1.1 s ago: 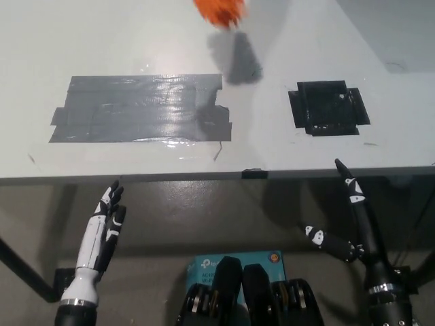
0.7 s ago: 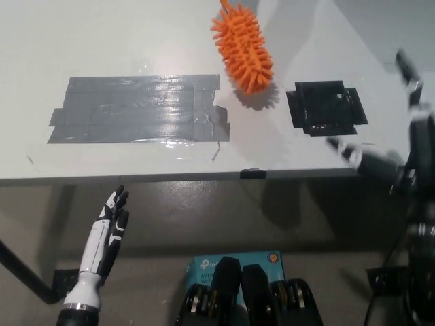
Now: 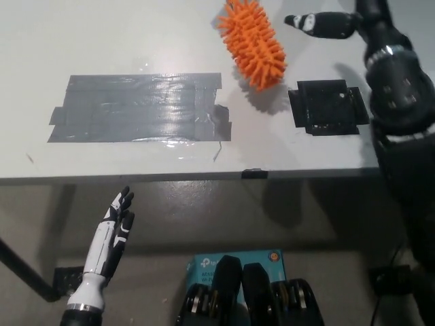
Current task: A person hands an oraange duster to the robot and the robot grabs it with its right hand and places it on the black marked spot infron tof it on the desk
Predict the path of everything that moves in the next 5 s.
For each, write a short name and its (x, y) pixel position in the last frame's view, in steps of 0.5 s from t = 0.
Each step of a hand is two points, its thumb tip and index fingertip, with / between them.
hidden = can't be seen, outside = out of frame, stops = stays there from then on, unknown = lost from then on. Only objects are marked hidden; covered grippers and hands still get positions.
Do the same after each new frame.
orange duster: (250, 38) (272, 34) (258, 46) (271, 66) (293, 55) (315, 20) (354, 47) (337, 87) (338, 107) (345, 108) (346, 108)
left robot hand: (132, 213)/(128, 187) (138, 212)/(133, 186) (150, 211)/(144, 183) (152, 211)/(147, 183) (154, 208)/(149, 181) (156, 207)/(151, 180) (157, 206)/(152, 179) (158, 205)/(153, 179) (159, 206)/(154, 180) (159, 214)/(154, 189) (157, 221)/(153, 197)
right robot hand: (285, 20)/(333, 0) (251, 56)/(280, 0) (230, 77)/(258, 31) (270, 99)/(278, 71) (291, 83)/(300, 56) (309, 44)/(321, 17) (352, 80)/(364, 53) (342, 119)/(346, 91) (325, 124)/(330, 76) (336, 69)/(368, 13) (347, 92)/(387, 9)
human hand: outside outside (225, 0)/(219, 1) (233, 22)/(228, 14) (243, 29)/(237, 19) outside outside outside outside outside outside

